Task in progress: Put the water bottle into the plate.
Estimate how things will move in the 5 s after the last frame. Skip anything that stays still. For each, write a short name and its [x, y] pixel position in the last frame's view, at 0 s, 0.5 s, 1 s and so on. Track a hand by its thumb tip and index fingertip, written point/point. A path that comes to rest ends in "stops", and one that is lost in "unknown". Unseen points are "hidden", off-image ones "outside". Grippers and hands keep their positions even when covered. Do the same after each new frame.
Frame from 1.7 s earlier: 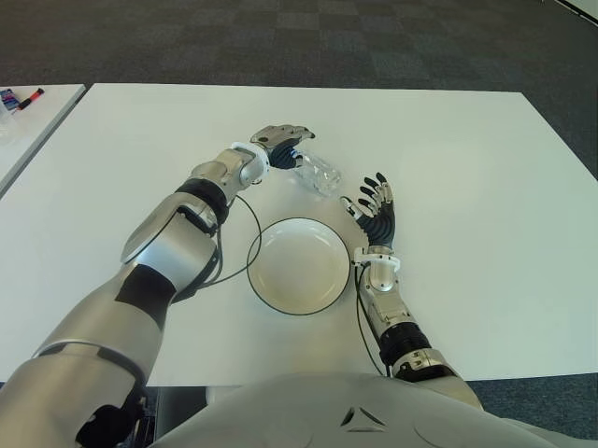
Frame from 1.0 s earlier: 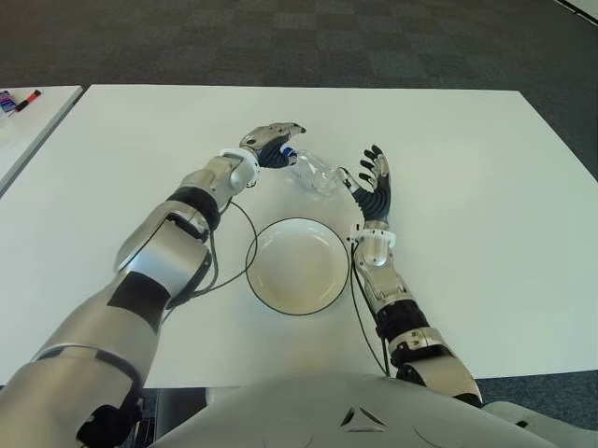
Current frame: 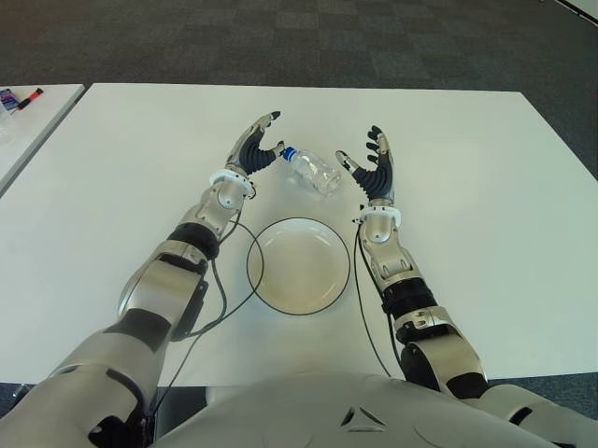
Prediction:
left robot hand: [282, 143]/[278, 113] [280, 144]/[280, 116] [282, 144]/[278, 117] [281, 144]/[272, 118] [277, 142]/[267, 116] [265, 141]/[252, 116] [245, 142]/[229, 120] [225, 143]/[206, 124] [219, 146]/[200, 127] [216, 150]/[198, 130] [214, 154]/[196, 133]
right robot hand: [337, 152]/[374, 127] [332, 137]/[367, 106] [329, 130]/[360, 93] [331, 132]/[358, 91] [331, 135]/[358, 94] [329, 138]/[354, 96] [326, 141]/[350, 99] [324, 144]/[346, 101] [319, 146]/[340, 103] [314, 148]/[333, 104] [309, 149]/[327, 105]

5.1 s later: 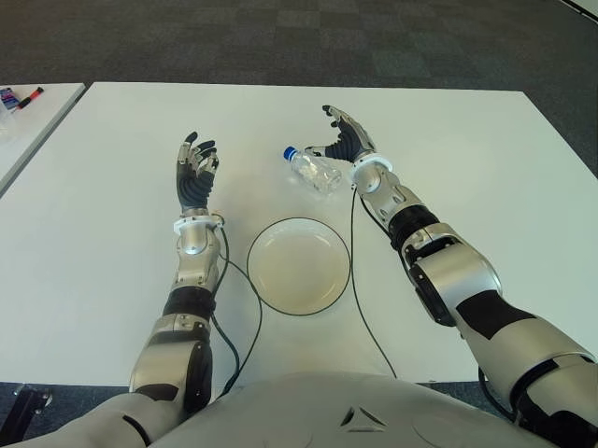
left robot hand: [214, 154]/[196, 133] [232, 155]/[214, 133] [263, 147]/[245, 123] [266, 147]/[246, 123] [268, 148]/[247, 124] [267, 151]/[247, 127] [269, 151]/[248, 125] [269, 150]/[247, 123] [268, 149]/[246, 122] [268, 151]/[247, 123] [270, 152]/[250, 125]
right robot hand: [306, 149]/[323, 106] [293, 158]/[309, 116] [291, 161]/[307, 119] [289, 161]/[305, 119] [290, 163]/[304, 120] [292, 167]/[304, 122] [294, 174]/[304, 130] [294, 178]/[303, 135] [291, 178]/[300, 134] [289, 180]/[300, 136] [289, 184]/[298, 140]

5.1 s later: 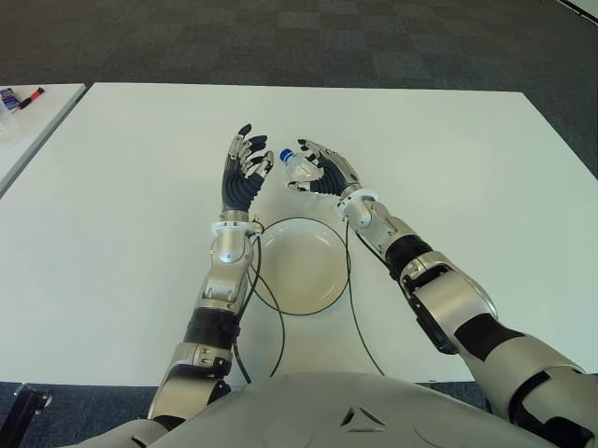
clear water bottle with blue cap: [306, 175] [306, 175] [306, 175] [306, 175] [305, 175] [305, 175] [305, 175] [304, 176] [301, 178] [297, 179] [287, 187]
left robot hand: [270, 152]/[250, 125] [270, 152]/[249, 125] [270, 153]/[249, 126] [269, 154]/[249, 127] [269, 156]/[249, 129] [268, 159]/[249, 131] [267, 161]/[249, 133] [263, 163]/[245, 135] [261, 165]/[242, 138] [260, 169]/[241, 142] [257, 170]/[238, 143]
right robot hand: [289, 185]/[298, 141] [291, 187]/[299, 140] [289, 189]/[297, 142] [287, 191]/[295, 144] [283, 189]/[292, 143] [282, 183]/[290, 139] [280, 181]/[288, 137] [280, 183]/[286, 139] [276, 184]/[283, 140] [271, 184]/[279, 141] [259, 194]/[264, 148]

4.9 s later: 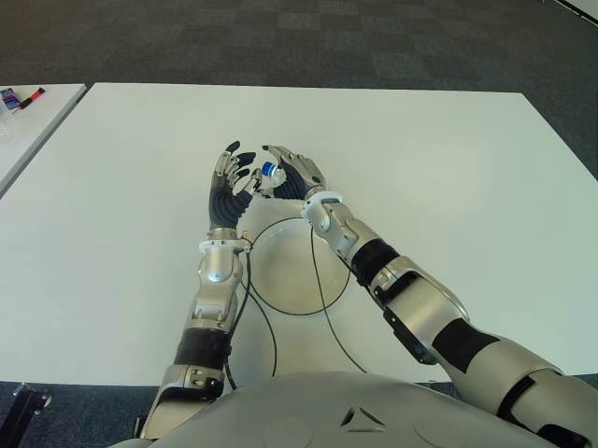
left robot hand: [258, 170]/[238, 142] [254, 172]/[235, 146] [255, 173]/[238, 147] [254, 173]/[238, 148] [253, 172]/[237, 148] [250, 173]/[235, 150] [246, 178]/[231, 155] [240, 182]/[226, 160] [219, 199]/[205, 178] [209, 204]/[195, 184] [207, 204]/[190, 182]
right robot hand: [259, 191]/[263, 147] [260, 203]/[268, 151] [255, 207]/[264, 150] [256, 208]/[263, 151] [257, 209]/[264, 151] [256, 201]/[264, 146] [260, 187]/[267, 138] [264, 179]/[272, 133] [268, 178]/[277, 134] [270, 178]/[279, 134] [272, 178]/[282, 133]

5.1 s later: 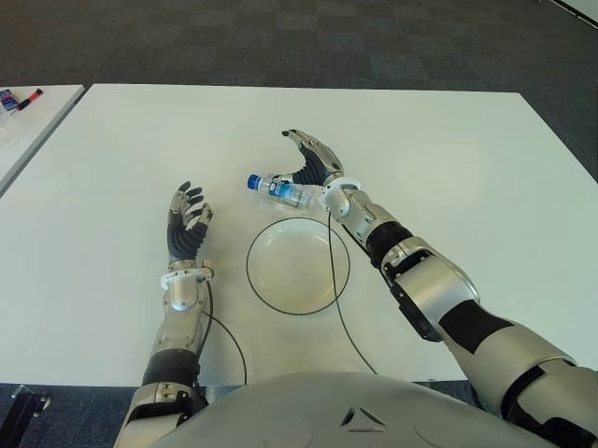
left robot hand: [206, 204]/[190, 182] [205, 205]/[190, 182] [204, 205]/[190, 182] [211, 200]/[198, 177] [235, 183]/[216, 159] [242, 178]/[224, 151] [250, 177]/[229, 148] [250, 177]/[230, 148] [225, 183]/[203, 157] [199, 189]/[176, 166] [184, 191]/[162, 170]
right robot hand: [273, 177]/[283, 133] [278, 182]/[285, 140] [282, 187]/[286, 148] [288, 194]/[288, 157] [286, 198]/[290, 161] [289, 197]/[294, 159] [290, 191]/[294, 155] stops

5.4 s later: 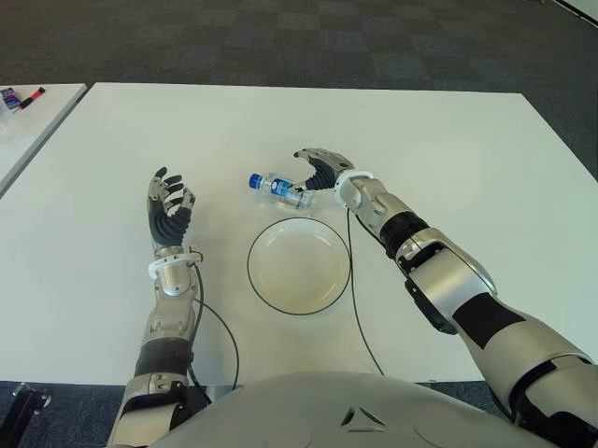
clear water bottle with blue cap: [282, 191] [282, 192] [281, 192] [283, 191] [282, 190] [283, 191] [284, 190] [283, 191] [281, 195] [279, 199] [277, 203]
left robot hand: [186, 189]/[165, 168] [191, 187]/[169, 166] [197, 185]/[173, 164] [200, 182]/[175, 161] [201, 181]/[178, 160] [203, 181]/[180, 160] [204, 181]/[180, 160] [203, 183]/[179, 162] [200, 183]/[176, 162] [197, 184]/[173, 162] [193, 185]/[170, 162]
right robot hand: [290, 189]/[294, 155] [283, 193]/[287, 158] [276, 198]/[280, 162] [267, 201]/[270, 163] [264, 202]/[267, 162] [264, 204]/[266, 164] [264, 204]/[266, 164] [265, 203]/[268, 164] [263, 207]/[266, 168] [259, 211]/[263, 173] [256, 216]/[259, 178]

